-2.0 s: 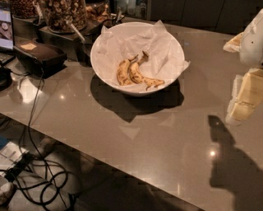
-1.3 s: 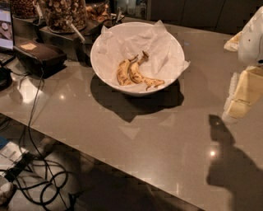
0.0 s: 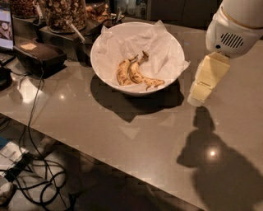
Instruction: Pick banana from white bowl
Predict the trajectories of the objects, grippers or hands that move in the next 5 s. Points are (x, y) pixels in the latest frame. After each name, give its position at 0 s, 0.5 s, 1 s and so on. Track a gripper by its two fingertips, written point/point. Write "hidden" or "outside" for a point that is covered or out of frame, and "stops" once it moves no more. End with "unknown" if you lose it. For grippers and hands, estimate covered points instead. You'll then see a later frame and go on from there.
robot gripper with cream fingers: (194, 104)/(196, 92) (173, 99)/(175, 87) (161, 95)/(164, 84) (153, 91)/(158, 80) (131, 78)/(139, 70) (127, 72)/(136, 65) (129, 70)/(140, 63) (135, 72)/(147, 63) (138, 74)/(150, 64) (130, 76)/(142, 66) (130, 74)/(142, 64)

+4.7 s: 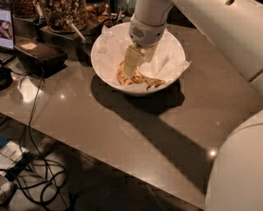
robot gripper with cream fingers: (128, 76)/(140, 66) (131, 73)/(142, 64) (132, 73)/(144, 63) (133, 74)/(145, 65) (134, 76)/(146, 67) (135, 77)/(147, 68) (136, 78)/(148, 69) (137, 80)/(149, 72) (137, 81)/(149, 74) (137, 82)/(149, 76) (138, 83)/(147, 76)

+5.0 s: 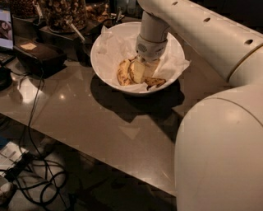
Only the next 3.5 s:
spotted banana with long stem: (141, 75) (142, 75) (143, 73) (144, 69) (143, 67) (139, 66) (135, 66) (133, 66)
robot gripper with cream fingers: (138, 83)/(147, 76) (138, 83)/(146, 77) (139, 81)/(146, 74) (140, 78)/(147, 71) (140, 76)/(147, 68) (137, 77)/(143, 68) (133, 77)/(140, 68) (131, 78)/(138, 68)

